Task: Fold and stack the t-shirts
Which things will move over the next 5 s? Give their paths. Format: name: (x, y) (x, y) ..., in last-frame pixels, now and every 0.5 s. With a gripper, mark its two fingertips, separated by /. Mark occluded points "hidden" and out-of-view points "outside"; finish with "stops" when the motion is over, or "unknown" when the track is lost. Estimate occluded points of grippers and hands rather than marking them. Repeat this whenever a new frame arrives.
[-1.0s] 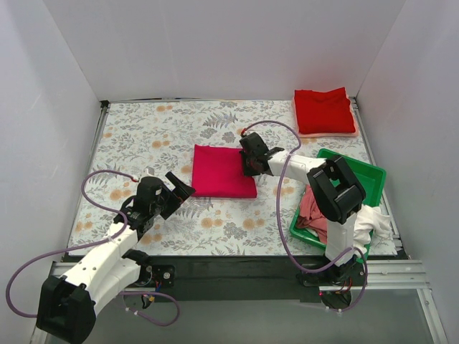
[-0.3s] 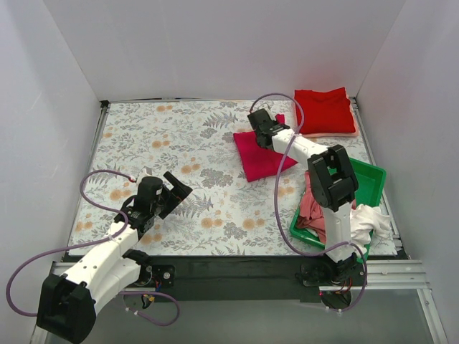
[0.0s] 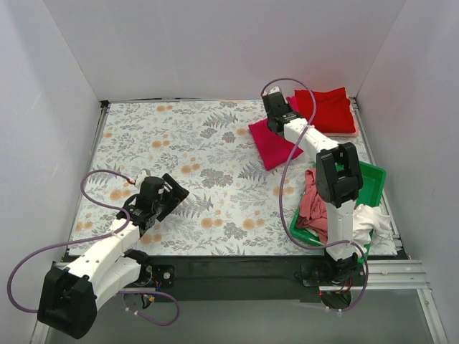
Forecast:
folded magenta t-shirt: (280, 135) (295, 117) (301, 107) (302, 98) (305, 89) (313, 87) (318, 89) (309, 88) (300, 87) (302, 93) (308, 97)
robot's right gripper: (298, 122)/(298, 122) (309, 102)/(309, 102) (313, 90)/(313, 90) (311, 84)/(311, 84) (316, 71)/(316, 71) (322, 71)/(322, 71) (331, 76)/(331, 76) (321, 72)/(321, 72) (308, 69)/(308, 69) (309, 81)/(309, 81) (320, 80)/(320, 80)

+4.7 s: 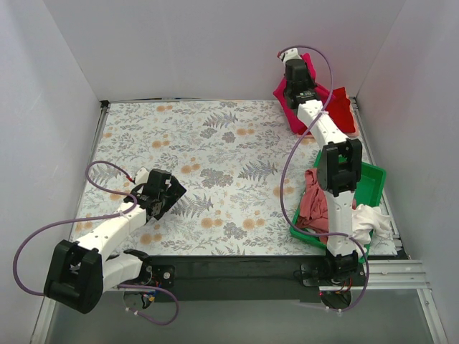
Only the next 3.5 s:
folded magenta t-shirt: (303, 97) (311, 97) (316, 98) (319, 102) (323, 105) stops
robot's left gripper: (165, 208)/(182, 191) (165, 209)/(182, 192) (166, 206)/(183, 189) (166, 204)/(183, 187) (166, 204)/(183, 186) (165, 203)/(183, 186) (163, 194)/(180, 176) (166, 194)/(183, 176)
robot's right gripper: (313, 80)/(313, 80) (326, 81)/(326, 81) (337, 87)/(337, 87) (341, 93)/(341, 93) (343, 99)/(353, 99) (337, 99)/(360, 99) (305, 104)/(331, 103) (302, 175)/(326, 177)

